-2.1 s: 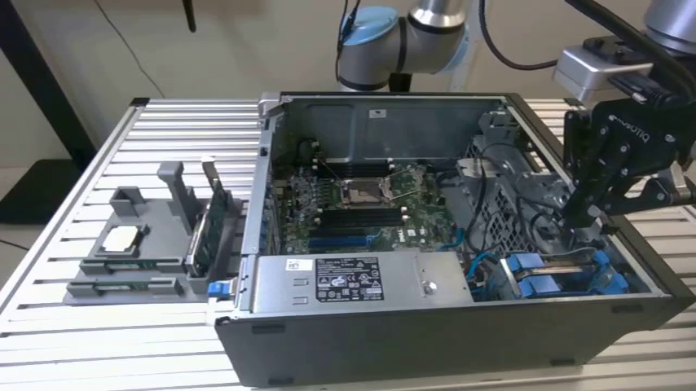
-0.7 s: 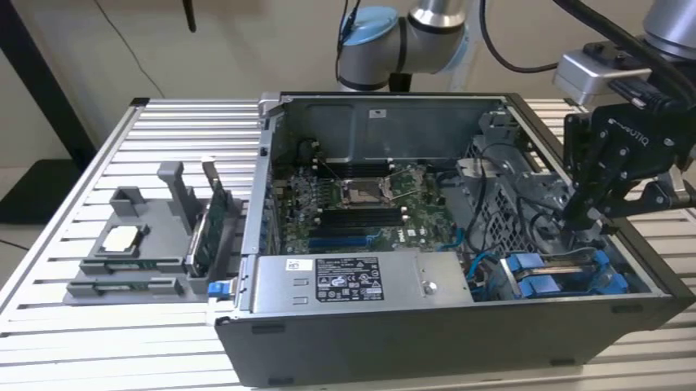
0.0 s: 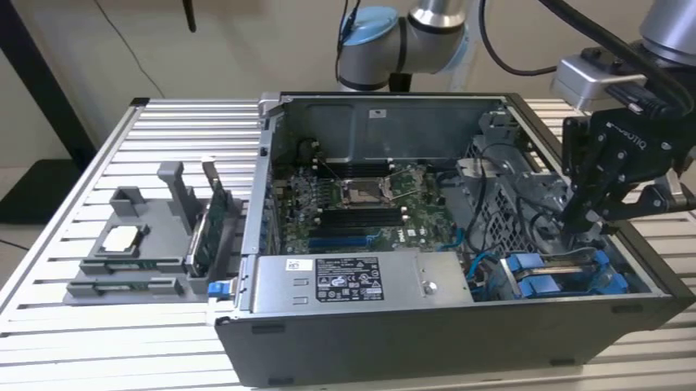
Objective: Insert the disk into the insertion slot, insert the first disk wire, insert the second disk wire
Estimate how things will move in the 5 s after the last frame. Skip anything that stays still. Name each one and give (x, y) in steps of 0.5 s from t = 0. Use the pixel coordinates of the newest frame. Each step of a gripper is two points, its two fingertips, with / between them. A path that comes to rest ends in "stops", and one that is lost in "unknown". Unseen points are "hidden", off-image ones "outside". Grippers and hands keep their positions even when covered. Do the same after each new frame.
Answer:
gripper: (571, 221)/(576, 228) (570, 225)/(575, 231) (572, 227)/(577, 234) (573, 229)/(578, 236) (571, 232)/(576, 239) (575, 239)/(581, 246) (575, 242)/(581, 248) stops

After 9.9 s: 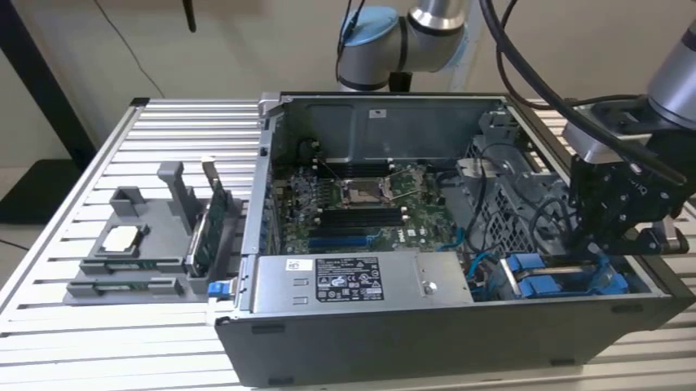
gripper: (575, 249)/(580, 256) (572, 250)/(578, 258) (573, 244)/(582, 257) (577, 238)/(587, 251) (582, 231)/(592, 244) (587, 225)/(597, 238) (588, 224)/(598, 237) (589, 224)/(599, 237) (593, 224)/(603, 236) (596, 223)/(607, 236) (600, 221)/(611, 234)

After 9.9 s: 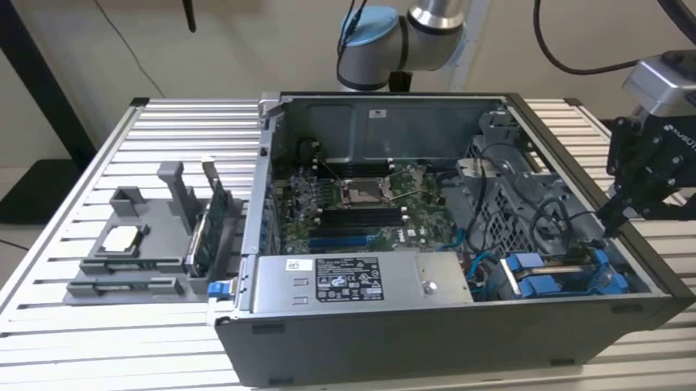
gripper: (607, 218)/(610, 222) (603, 213)/(614, 228) (604, 211)/(619, 231) (607, 213)/(622, 232) (612, 219)/(621, 232) (614, 223)/(623, 236) (613, 224)/(621, 235) (614, 226)/(618, 231) (615, 226)/(618, 231) (620, 220)/(623, 224) (625, 212)/(629, 217)

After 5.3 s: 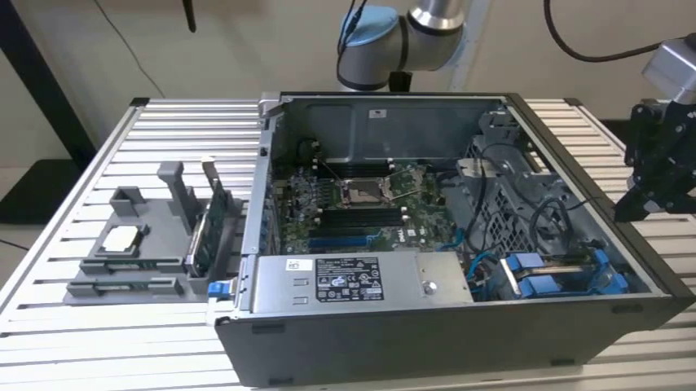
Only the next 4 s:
black disk wire: (565, 211) (565, 209) (565, 206) (565, 205) (563, 203) (558, 201) (551, 199) (544, 197) (537, 194)
gripper: (625, 211)/(629, 215) (625, 209)/(629, 214) (626, 207)/(630, 212) (627, 204)/(630, 208) (622, 202)/(626, 207) (610, 202)/(614, 207) (593, 202)/(596, 207) (578, 203)/(581, 208) (573, 203)/(576, 208)

